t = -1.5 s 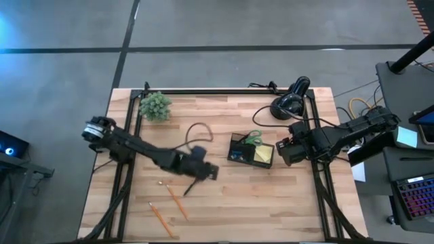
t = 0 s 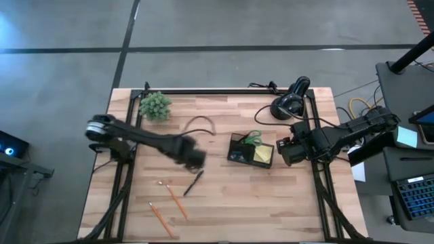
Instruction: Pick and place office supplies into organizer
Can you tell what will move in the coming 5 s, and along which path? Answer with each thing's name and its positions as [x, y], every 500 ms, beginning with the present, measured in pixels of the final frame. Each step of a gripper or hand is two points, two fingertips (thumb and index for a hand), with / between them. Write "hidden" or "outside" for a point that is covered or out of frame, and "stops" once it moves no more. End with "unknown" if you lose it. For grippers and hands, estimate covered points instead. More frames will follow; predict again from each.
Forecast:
orange pencil: [177, 202] [177, 202] [177, 202] [178, 202] [178, 202] [188, 209] stops
robot's left gripper: [181, 156]/[189, 161] [160, 178]/[168, 180] [157, 180]/[164, 184] [159, 184]/[163, 186] [160, 185]/[161, 186] [191, 174]/[192, 175] [229, 156]/[229, 157] [234, 154]/[236, 158] [201, 157]/[207, 164] [198, 171]/[203, 175] [197, 174]/[201, 177]

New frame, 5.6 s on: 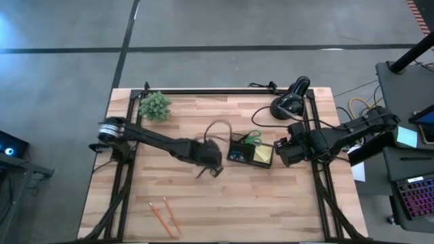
black pen: [205, 168] [235, 126] [236, 132] [237, 136] stops
orange pencil: [172, 216] [166, 220] [166, 220] [166, 220] [166, 220] [166, 220] [166, 220] [166, 220] [164, 220] [161, 221] hidden
orange pencil: [161, 220] [161, 220] [161, 220] [161, 220] [161, 220] [161, 220] [161, 220] [161, 220] [157, 221] [150, 222] [150, 222]
robot's left gripper: [213, 160]/[213, 160] [238, 118]/[238, 118] [243, 130]/[243, 131] [237, 131]/[241, 137] [175, 152]/[183, 157] [156, 187]/[163, 186] [159, 202]/[167, 201] [158, 209]/[166, 208] [157, 207]/[163, 207] [160, 202]/[160, 202] [194, 144]/[194, 144]

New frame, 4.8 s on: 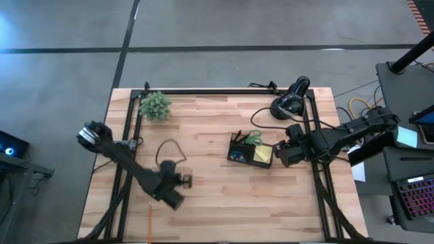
orange pencil: hidden [220, 118] [240, 106] [244, 102] stops
hand on the left: outside outside outside outside outside [224, 209]/[221, 200] [229, 229]/[223, 213] [240, 232]/[225, 218] outside outside outside
robot's left gripper: [181, 176]/[181, 176] [220, 110]/[220, 111] [236, 120]/[236, 120] [235, 116]/[235, 116] [223, 97]/[224, 101] [233, 71]/[235, 77] [236, 87]/[238, 90] [235, 87]/[239, 87] [234, 80]/[237, 81] [194, 90]/[199, 94] [182, 114]/[186, 117]
robot's right gripper: [281, 143]/[290, 140] [281, 143]/[290, 141] [282, 144]/[291, 142] [282, 144]/[292, 142] [283, 145]/[292, 143] [284, 145]/[293, 145] [285, 148]/[294, 148] [285, 148]/[295, 148] [271, 140]/[280, 139] [249, 114]/[257, 111] [236, 91]/[244, 87]

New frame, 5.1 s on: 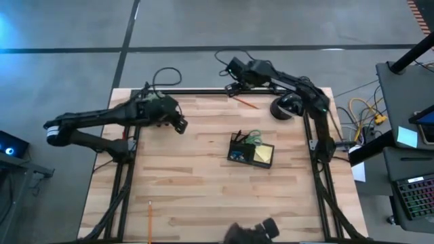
orange pencil: [244, 102] [244, 102] [244, 102] [244, 102] hidden hidden [244, 102] [245, 102] [246, 102] [242, 106] [231, 110]
robot's left gripper: [180, 113]/[185, 116] [178, 109]/[183, 112] [184, 106]/[188, 109] [186, 106]/[189, 109] [187, 106]/[190, 109] [183, 109]/[187, 111] [176, 104]/[180, 107] [178, 104]/[182, 106] [178, 103]/[182, 105] stops
robot's right gripper: [237, 91]/[245, 88] [238, 101]/[245, 98] [249, 94]/[249, 94] [252, 79]/[252, 79] [228, 102]/[228, 102] [209, 105]/[209, 105] [229, 97]/[229, 97] [249, 98]/[249, 98] [247, 101]/[247, 101] [250, 104]/[250, 104] [231, 105]/[231, 105]

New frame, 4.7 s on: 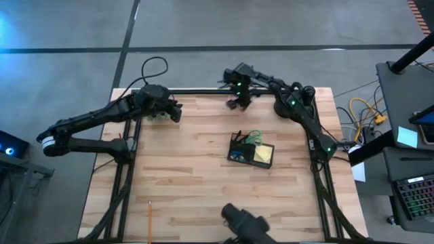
orange pencil: [239, 108] [225, 112] [211, 116] [197, 121] stops
robot's left gripper: [178, 101]/[181, 104] [180, 101]/[183, 104] [173, 123]/[177, 125] [175, 125]/[179, 126] [177, 127]/[177, 127] stops
robot's right gripper: [245, 112]/[245, 112] [232, 102]/[232, 102] [230, 91]/[231, 91] [233, 94]/[233, 94] [233, 98]/[233, 98] [232, 99]/[232, 99] [232, 100]/[232, 99] [232, 100]/[232, 100] [218, 109]/[219, 109] [214, 118]/[214, 111] [211, 114]/[211, 108]

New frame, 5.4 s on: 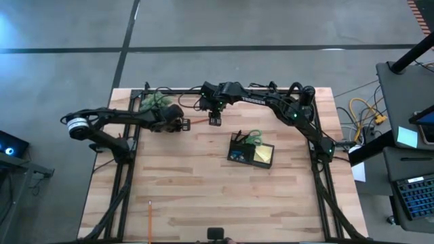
orange pencil: [197, 121] [195, 115] [193, 108] [191, 103] [190, 99] [192, 100] [192, 100] [192, 100] [192, 104] [193, 112] [194, 120]
robot's left gripper: [181, 126]/[181, 126] [180, 125]/[180, 125] [181, 124]/[181, 124] [187, 110]/[187, 110] [178, 97]/[178, 97] [186, 103]/[186, 103] [191, 104]/[191, 104] [190, 98]/[190, 98] [194, 94]/[194, 94] [195, 98]/[195, 98] [196, 116]/[196, 116]
robot's right gripper: [211, 116]/[212, 111] [211, 116]/[212, 111] [211, 115]/[212, 109] [205, 105]/[207, 105] [207, 94]/[207, 94] [232, 82]/[232, 81] [250, 91]/[250, 90] [247, 100]/[247, 100] stops

